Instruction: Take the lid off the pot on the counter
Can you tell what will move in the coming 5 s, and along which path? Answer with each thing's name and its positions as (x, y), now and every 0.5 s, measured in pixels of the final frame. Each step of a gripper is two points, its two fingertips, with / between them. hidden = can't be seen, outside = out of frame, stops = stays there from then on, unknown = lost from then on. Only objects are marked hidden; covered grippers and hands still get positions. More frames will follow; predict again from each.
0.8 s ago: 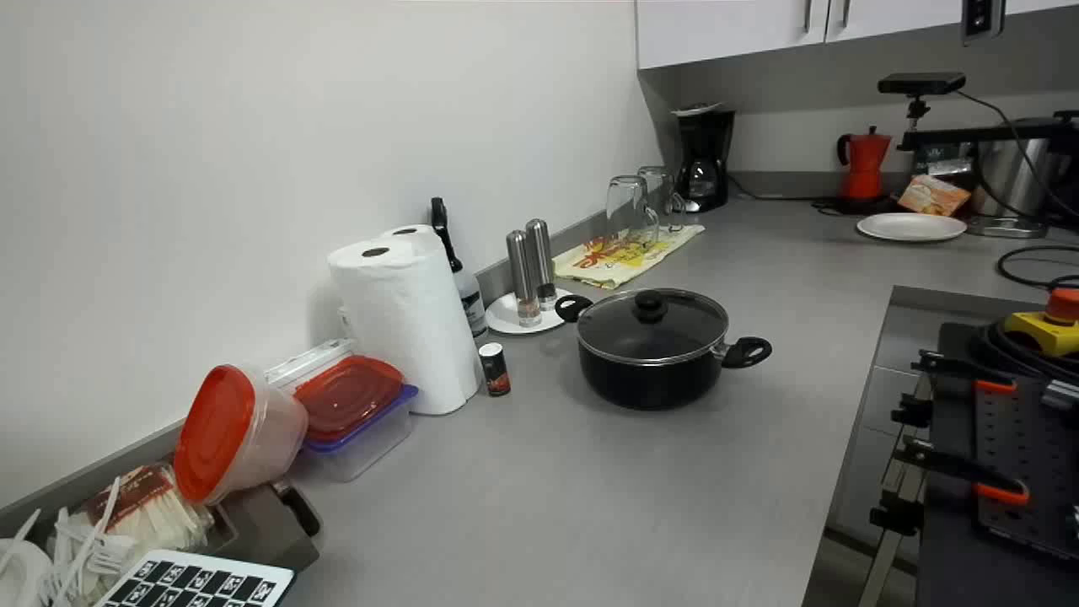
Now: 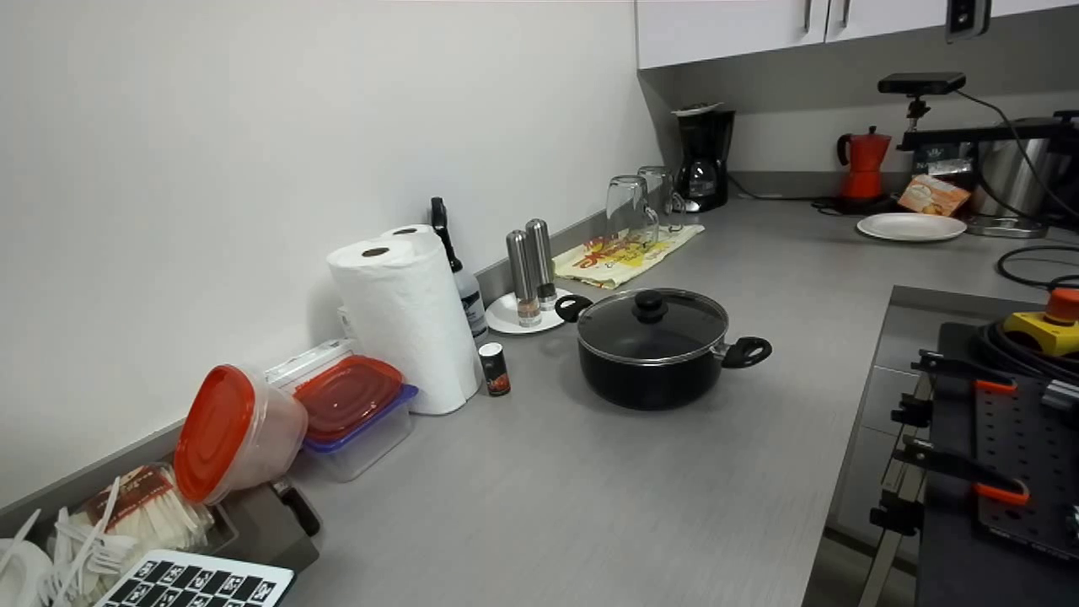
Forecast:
gripper: (971, 36)/(960, 41) (841, 63)/(808, 69) (731, 127)/(684, 142) (691, 168)/(643, 189) (679, 192)/(632, 214) (683, 230)/(638, 256) (688, 246)/(645, 273) (673, 255)/(627, 278) (680, 268)/(635, 291) (683, 278)/(637, 302) (677, 282)/(632, 304)

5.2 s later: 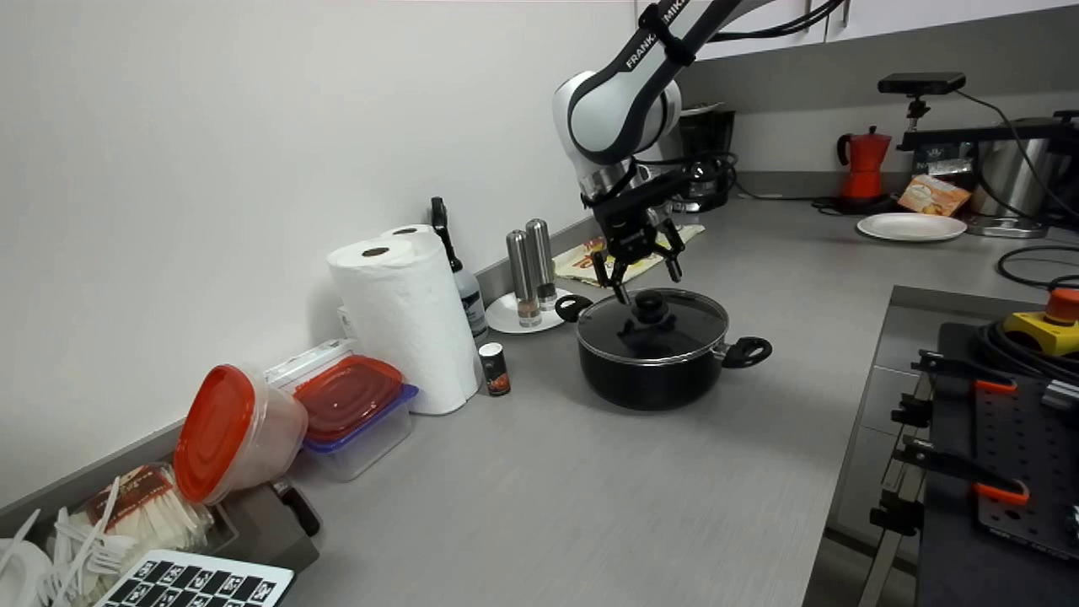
glass pot lid with black knob: (652, 324) (654, 324) (652, 324) (622, 296) (573, 290) (569, 379) (565, 468) (550, 543) (507, 559) (517, 567) (536, 574)
gripper: (676, 283)/(630, 305) (664, 296)/(637, 309) (661, 296)/(637, 308) (634, 265)/(608, 274) (592, 255)/(563, 266) (584, 338)/(553, 361) (599, 452)/(572, 490) (558, 485)/(527, 521) (520, 504)/(486, 539) (528, 525)/(499, 562) (544, 537)/(517, 575)

